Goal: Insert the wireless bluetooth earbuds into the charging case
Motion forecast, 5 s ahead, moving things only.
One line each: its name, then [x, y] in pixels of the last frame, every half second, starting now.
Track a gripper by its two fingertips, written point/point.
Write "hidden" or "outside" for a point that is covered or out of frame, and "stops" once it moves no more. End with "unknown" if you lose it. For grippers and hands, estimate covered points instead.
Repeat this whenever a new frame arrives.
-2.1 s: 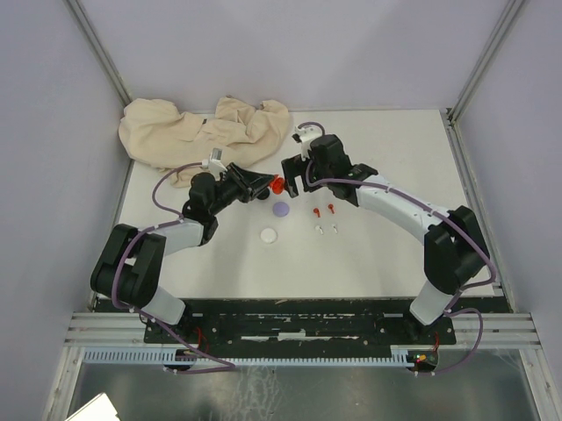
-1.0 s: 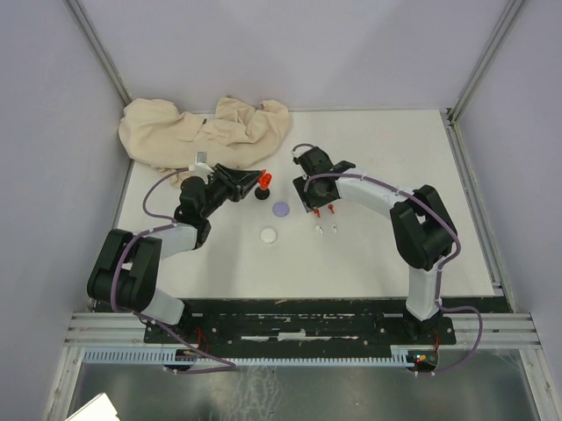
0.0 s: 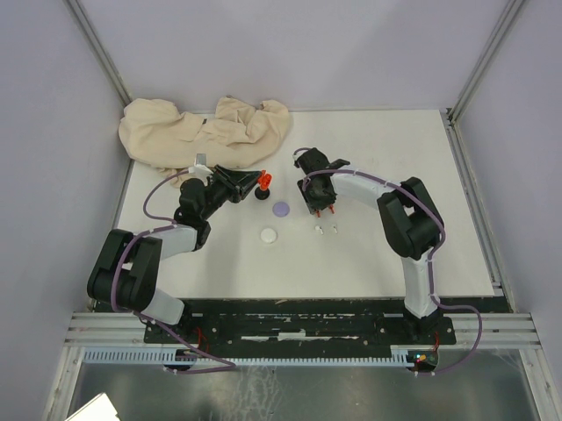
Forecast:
red charging case: [264, 180] [264, 180] [264, 180] [284, 179] [292, 178] [294, 177] [295, 176] [291, 178] [284, 184] stops
robot's left gripper: [260, 176]/[261, 173] [260, 176]/[260, 173] [260, 176]/[260, 172] [279, 178]/[279, 174] [292, 174]/[291, 170] [293, 171]/[292, 167] [293, 171]/[292, 167] [293, 171]/[292, 167] [280, 181]/[279, 177] stops
robot's right gripper: [312, 212]/[321, 208] [313, 211]/[318, 209] [315, 196]/[315, 196] [302, 164]/[302, 164] [296, 168]/[296, 168] [295, 171]/[295, 171] [293, 177]/[297, 173] [299, 167]/[314, 156] [318, 174]/[334, 169] [319, 201]/[334, 196] [322, 206]/[334, 202]

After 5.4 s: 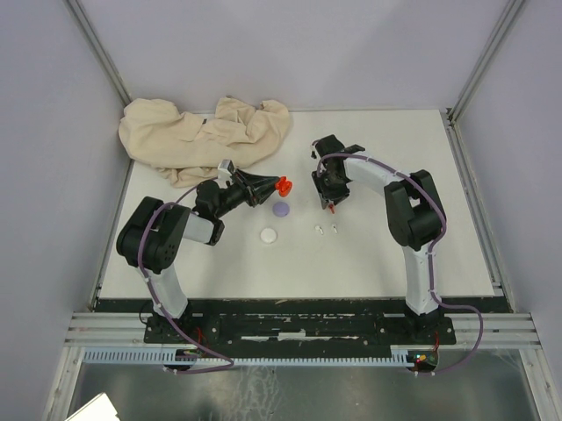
red charging case: [284, 186] [284, 186] [284, 187] [284, 187] [287, 183] [292, 180] stops
red earbud: [331, 208] [331, 208] [330, 208] [327, 187] [316, 170] [301, 176] hidden hidden hidden hidden hidden
robot's left gripper: [280, 183]/[279, 179] [280, 183]/[279, 179] [280, 184]/[279, 180] [280, 184]/[279, 180] [283, 180]/[282, 176] [289, 176]/[288, 172] stops
robot's right gripper: [323, 207]/[334, 204] [327, 208]/[333, 206] [330, 206]/[333, 206] [327, 186]/[329, 185] [316, 164]/[319, 162] [299, 175]/[301, 173] [297, 173]/[299, 170] [297, 173]/[299, 171] [297, 174]/[299, 172] [297, 176]/[299, 174] [294, 178]/[305, 167]

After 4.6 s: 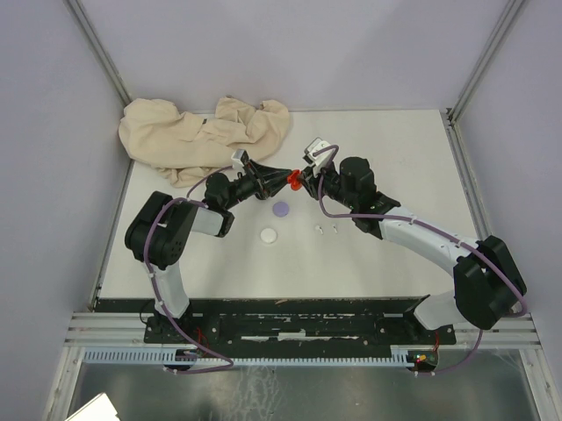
red charging case: [295, 180] [295, 179] [292, 174] [283, 169] [281, 176] [281, 179] [280, 181] [260, 176] [246, 199] [244, 208] [243, 211]
robot's left gripper: [293, 175]/[292, 171] [293, 175]/[292, 171] [288, 169]/[287, 165] [277, 165]/[275, 161] [276, 177]/[275, 171] [277, 178]/[276, 173] [278, 179]/[277, 174] [253, 177]/[253, 172] [237, 198]/[239, 194] [236, 207]/[238, 203] [234, 209]/[236, 205]
robot's right gripper: [296, 177]/[300, 173] [295, 174]/[308, 162] [310, 169]/[330, 157] [293, 191]/[316, 175] [277, 191]/[301, 174] [280, 184]/[304, 167] [287, 183]/[310, 165] [308, 187]/[335, 172] [305, 191]/[331, 177] [280, 218]/[300, 202] [269, 236]/[287, 219]

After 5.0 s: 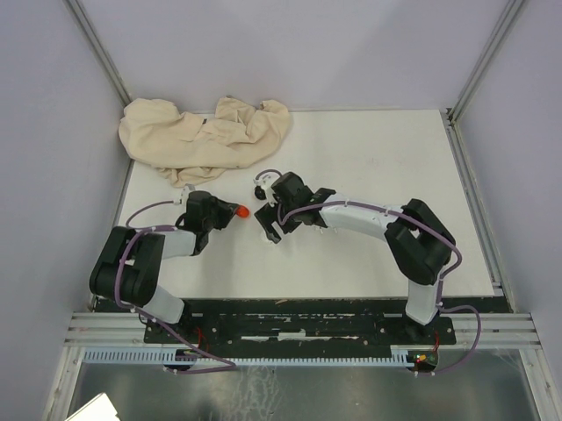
white charging case: [269, 235] [269, 235] [269, 235] hidden hidden [285, 212] [285, 212] [285, 212] [285, 212] [285, 211] [285, 207]
robot's left gripper: [234, 209]/[236, 205] [230, 216]/[236, 205] [221, 215]/[228, 203] [218, 214]/[224, 201] [242, 199]/[247, 190] [262, 190]/[265, 185] [279, 202]/[282, 199] [283, 206]/[286, 203] [285, 207]/[287, 205] [286, 208]/[288, 206] [285, 202]/[287, 200]
robot's right gripper: [268, 237]/[287, 220] [263, 243]/[281, 227] [262, 245]/[278, 230] [266, 241]/[276, 231] [275, 222]/[283, 210] [284, 220]/[290, 208] [285, 220]/[292, 208] [285, 220]/[291, 208] [285, 220]/[292, 209] [286, 221]/[292, 209] [287, 210]/[300, 192]

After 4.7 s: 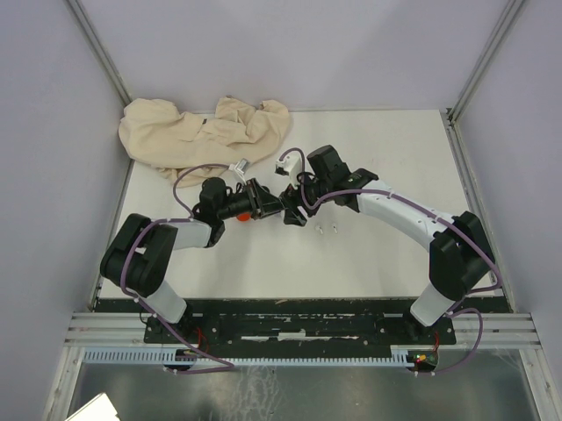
white charging case: [285, 210] [284, 201] [283, 193] [284, 190] [284, 188] [264, 182] [263, 183] stops
white earbud: [319, 230] [319, 230] [319, 230] [319, 230] [319, 230] [319, 230] [319, 230] [319, 230] [319, 230] [319, 230] [315, 219]
robot's left gripper: [288, 207]/[289, 205] [280, 195]/[282, 192] [278, 186]/[280, 183] [280, 185]/[281, 183] [280, 182]/[281, 179] [259, 175]/[259, 172] [258, 178]/[259, 175] stops
robot's right gripper: [285, 221]/[294, 205] [294, 193]/[313, 176] [295, 190]/[317, 179] [291, 189]/[314, 179] [292, 192]/[315, 181] [309, 208]/[325, 200] [313, 224]/[325, 218] [312, 226]/[322, 220] [312, 228]/[321, 223] stops

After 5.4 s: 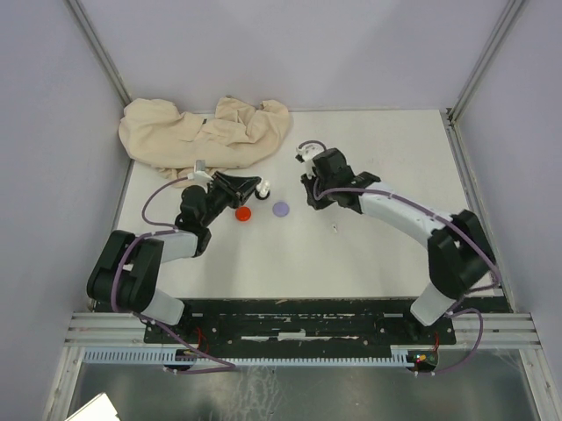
white charging case: [263, 187] [285, 189] [292, 189] [292, 188] [293, 186] [294, 186] [294, 188] [292, 194] stops
robot's left gripper: [259, 182]/[260, 178] [281, 185]/[282, 181] [291, 184]/[291, 180] [292, 183]/[292, 180] [292, 182]/[292, 179] [292, 182]/[292, 178] [292, 183]/[292, 179] [287, 189]/[286, 186] stops
robot's right gripper: [310, 202]/[312, 200] [297, 184]/[300, 182] [288, 184]/[291, 181] [289, 183]/[292, 180] [290, 184]/[292, 181] [292, 187]/[294, 185] [289, 189]/[304, 174] [318, 164]/[341, 156] [324, 216]/[342, 208] [323, 224]/[339, 218] [326, 226]/[338, 221]

